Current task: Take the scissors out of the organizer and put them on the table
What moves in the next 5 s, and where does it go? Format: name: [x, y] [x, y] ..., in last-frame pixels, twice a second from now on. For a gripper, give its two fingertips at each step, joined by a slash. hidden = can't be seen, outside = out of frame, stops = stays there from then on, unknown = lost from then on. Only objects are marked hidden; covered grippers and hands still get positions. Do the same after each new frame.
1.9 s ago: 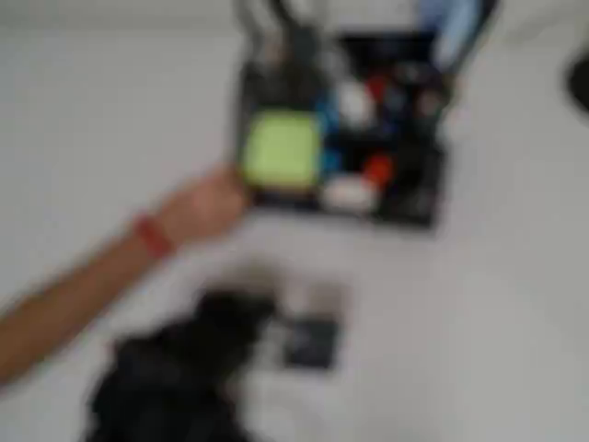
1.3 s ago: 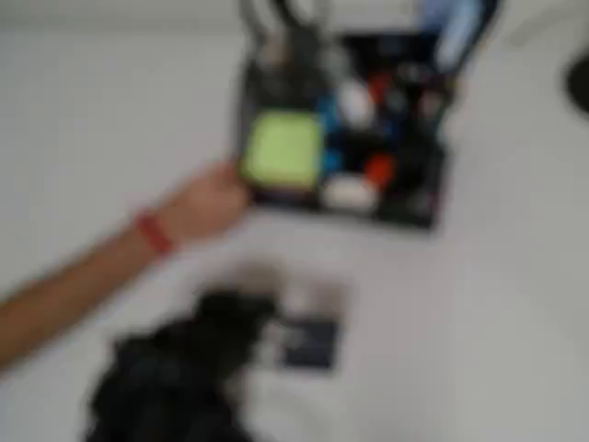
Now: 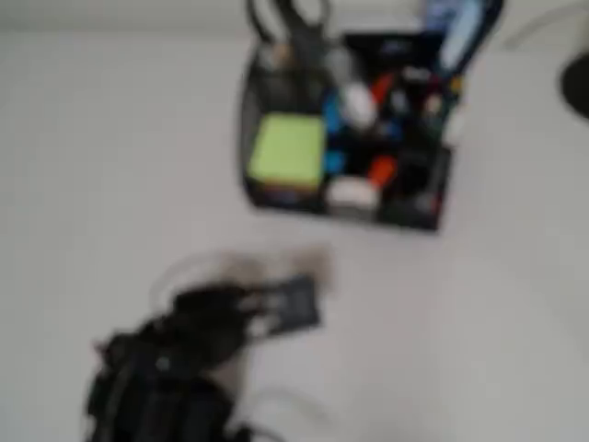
black-handled scissors: [298, 44] [298, 44] [298, 44] [298, 44] [298, 44] [298, 44] [297, 43] [296, 42] [295, 41] [298, 41] [311, 30]
black robot gripper: [256, 291]/[260, 302] [243, 222]/[250, 243] [260, 37]/[272, 74] [270, 25]/[288, 65] [281, 14]/[304, 56] [291, 10]/[312, 47] [297, 17]/[310, 42] [299, 24]/[307, 40] [300, 27]/[306, 39] [302, 26]/[309, 37] outside

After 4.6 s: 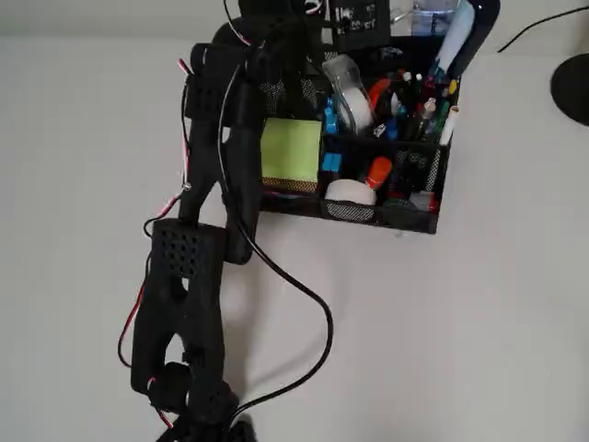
black-handled scissors: [298, 41] [314, 27] [330, 14] [326, 20] [246, 100] [225, 191] [292, 266] [330, 287] stops
black robot gripper: [302, 26]/[309, 37] outside outside outside [155, 85]/[149, 99] [179, 147]/[174, 162] [243, 230]/[243, 246] [238, 217]/[276, 270] [230, 204]/[270, 282] [256, 265]/[267, 304] [266, 300]/[267, 312]

